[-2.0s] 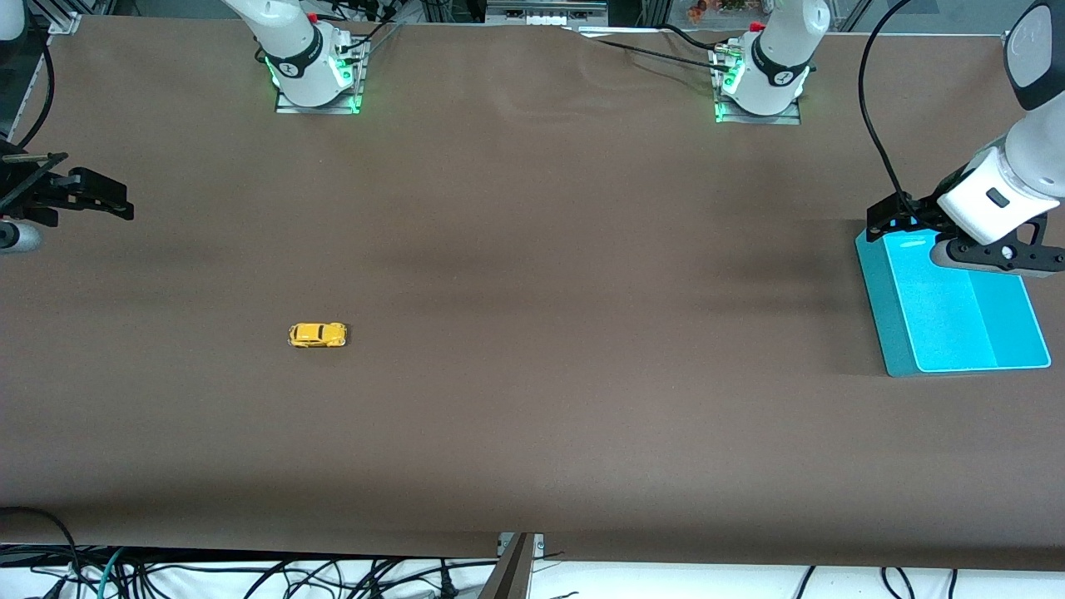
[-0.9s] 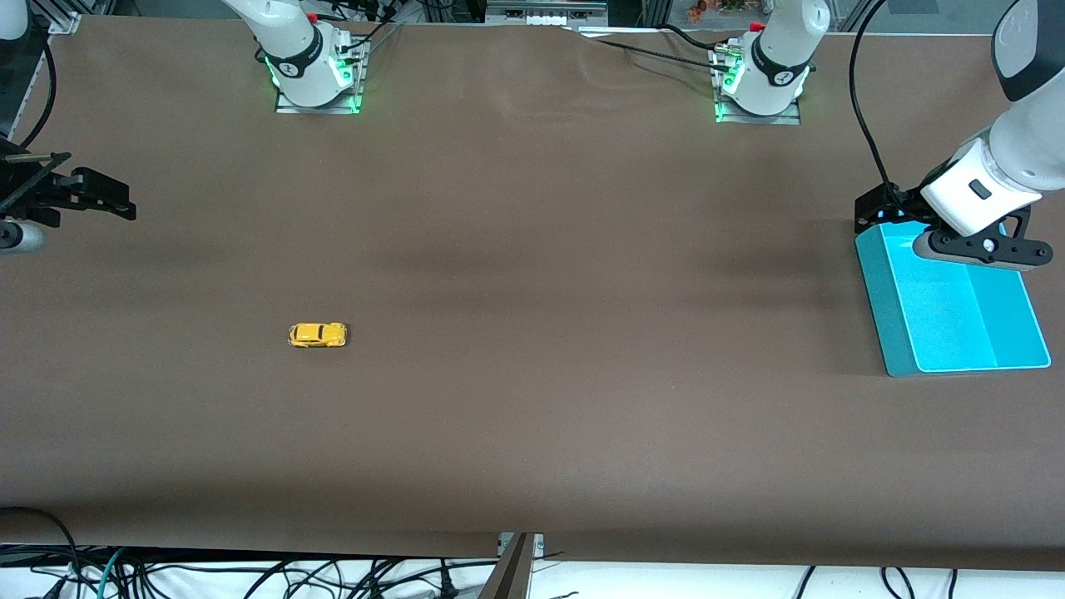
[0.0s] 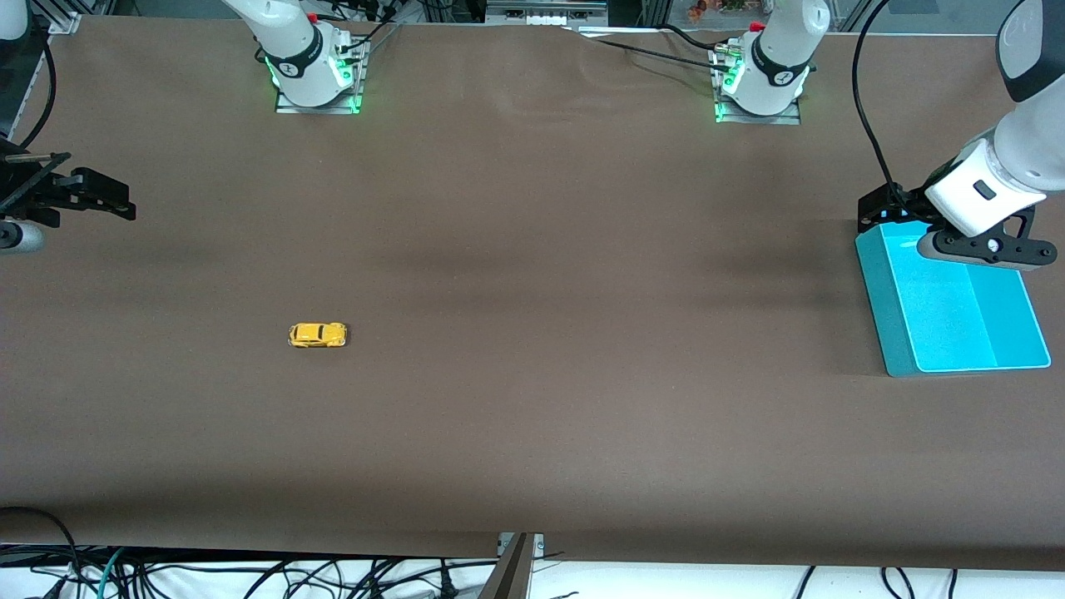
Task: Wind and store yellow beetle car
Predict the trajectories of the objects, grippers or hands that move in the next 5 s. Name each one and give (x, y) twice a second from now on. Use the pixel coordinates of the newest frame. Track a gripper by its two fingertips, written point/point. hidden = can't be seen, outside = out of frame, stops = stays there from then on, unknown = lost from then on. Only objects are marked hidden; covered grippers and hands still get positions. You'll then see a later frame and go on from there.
robot's right gripper: (60, 220)/(130, 213) (60, 220)/(130, 213) (60, 220)/(130, 213) (67, 222)/(135, 215) (106, 245)/(169, 232) (181, 307)/(225, 268) (247, 346)/(268, 300) (290, 349)/(300, 305) (303, 357)/(306, 314) stops

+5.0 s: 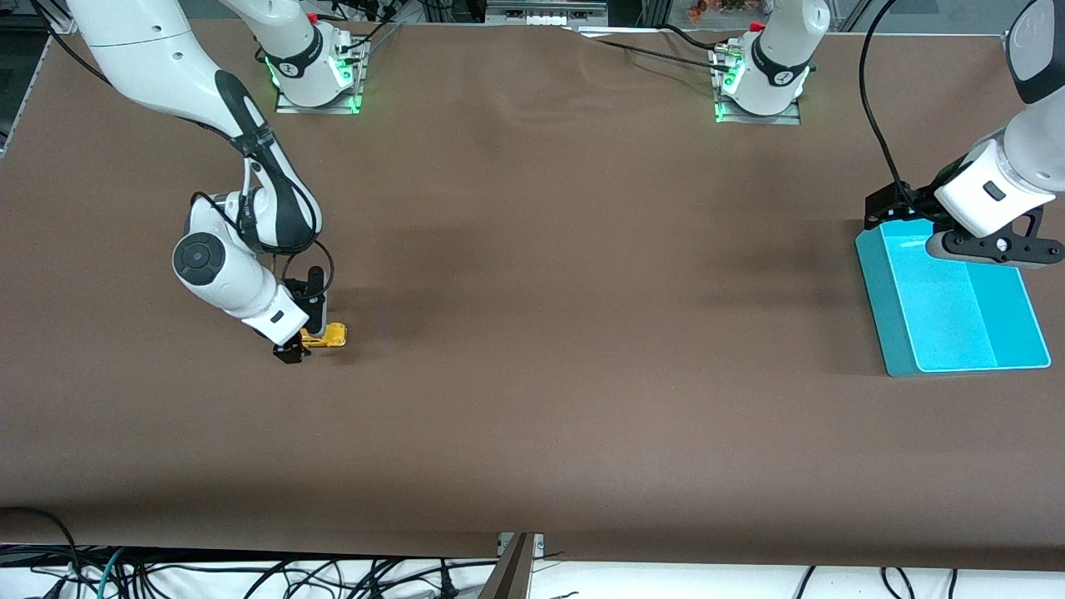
yellow toy beetle car: (318, 334) (318, 334) (318, 331) (316, 331) (305, 331) (286, 331) (267, 331) (250, 330) (235, 328) stops
robot's right gripper: (304, 353)/(307, 312) (307, 346)/(308, 316) (308, 340)/(308, 322) (305, 340)/(306, 322) (295, 341)/(296, 323) (277, 341)/(278, 323) (255, 341)/(257, 323) (233, 339)/(234, 321) (220, 338)/(220, 320) (209, 336)/(210, 318) (207, 339)/(210, 313)

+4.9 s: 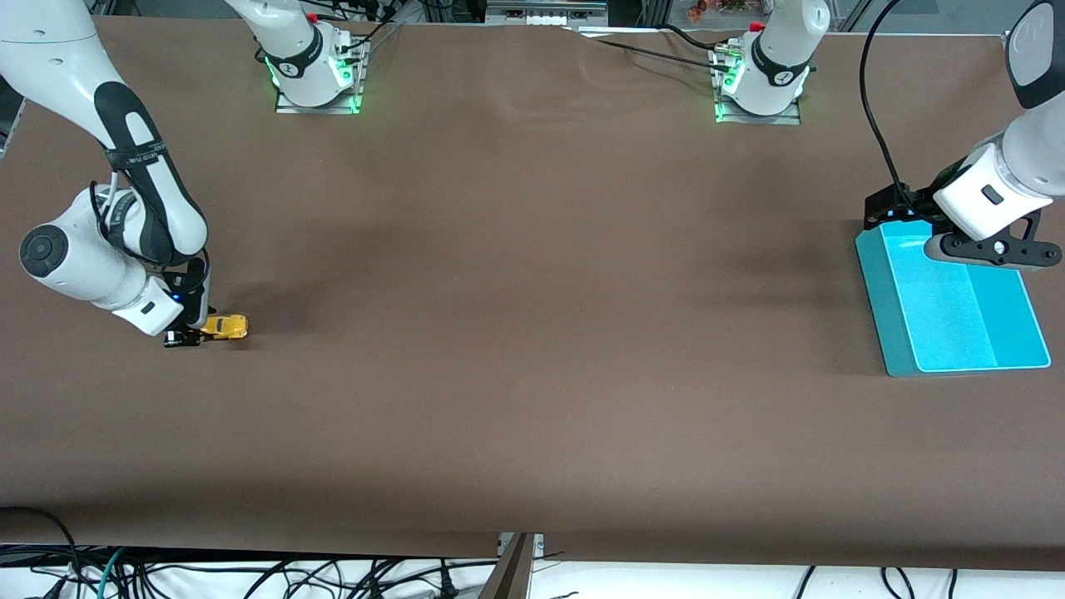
yellow toy beetle car: (221, 326) (316, 321) (563, 315) (815, 303) (829, 303) stops
robot's left gripper: (869, 223)/(931, 230) (868, 223)/(930, 230) (868, 223)/(930, 230) (868, 223)/(930, 231) (865, 225)/(926, 232) (848, 252)/(903, 267) (827, 257)/(871, 282) (819, 252)/(851, 284) (817, 273)/(837, 312) (815, 284)/(831, 323) (818, 289)/(833, 325)
robot's right gripper: (208, 338)/(210, 314) (183, 359)/(186, 313) (143, 353)/(158, 301) (109, 335)/(143, 284) (103, 321)/(150, 279) (100, 282)/(157, 258) (83, 259)/(147, 236) (35, 240)/(109, 221) (46, 232)/(120, 222) stops

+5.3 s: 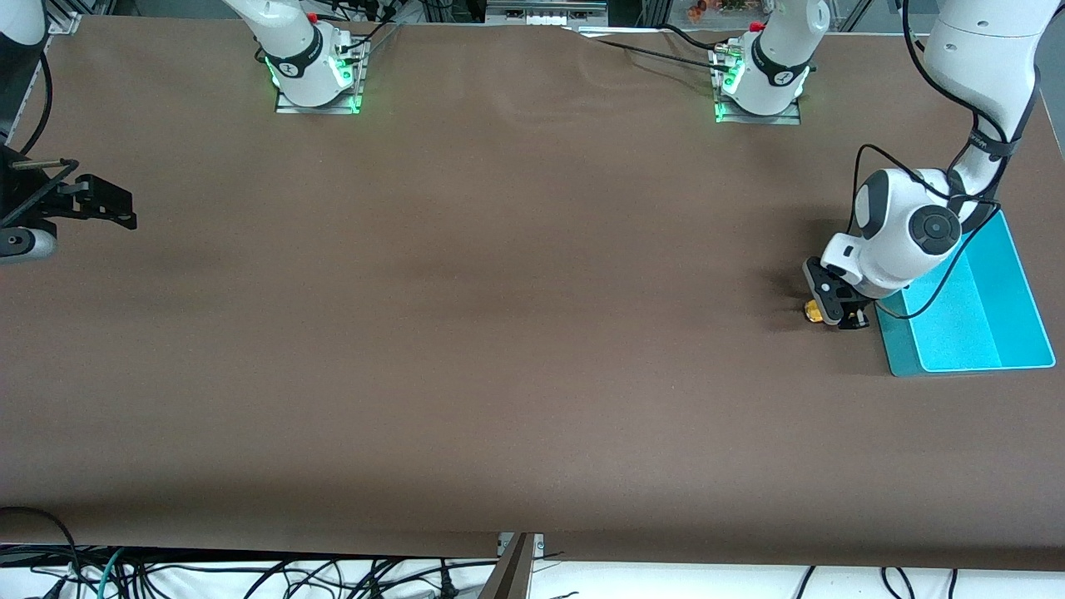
yellow toy beetle car: (830, 308) (859, 301) (888, 295) (918, 286) (950, 271) (941, 261) (925, 255) stops
robot's left gripper: (821, 300)/(830, 321) (846, 301)/(857, 323) (863, 285)/(875, 308) (912, 274)/(924, 297) (942, 262)/(953, 285) (936, 250)/(945, 271) (916, 244)/(923, 265) (908, 247)/(917, 269) (919, 240)/(937, 278) (945, 233)/(972, 272) (914, 236)/(960, 268)

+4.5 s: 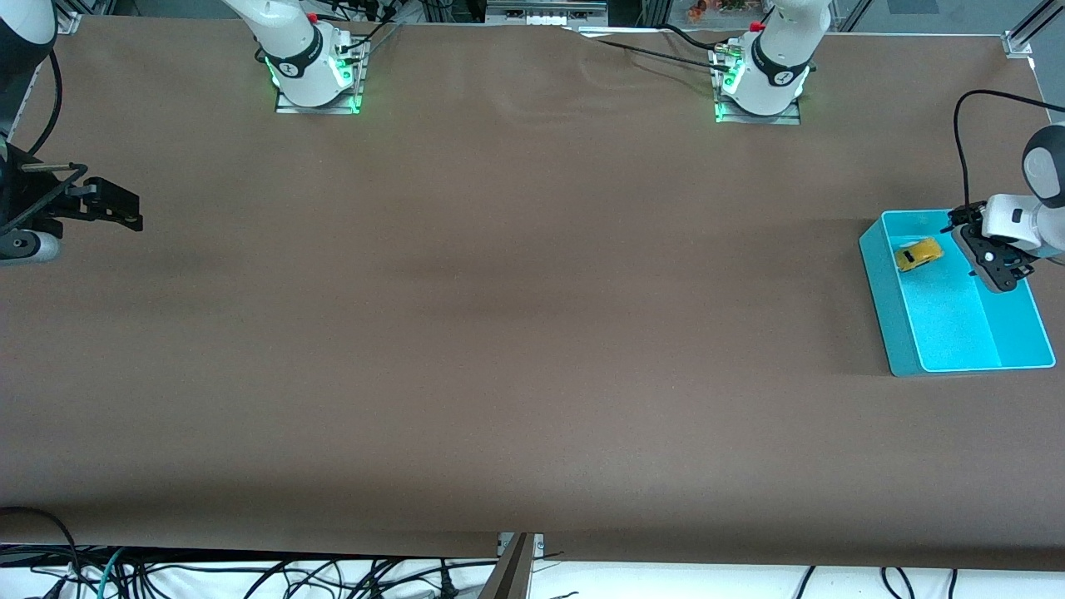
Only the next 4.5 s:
robot's left gripper: (945, 233)/(973, 271) (912, 236)/(959, 268) (870, 217)/(931, 236) (834, 219)/(900, 223) (833, 219)/(899, 219) (854, 221)/(922, 224) (860, 224)/(929, 228) (851, 219)/(916, 224) (854, 203)/(919, 208) (853, 203)/(918, 207)

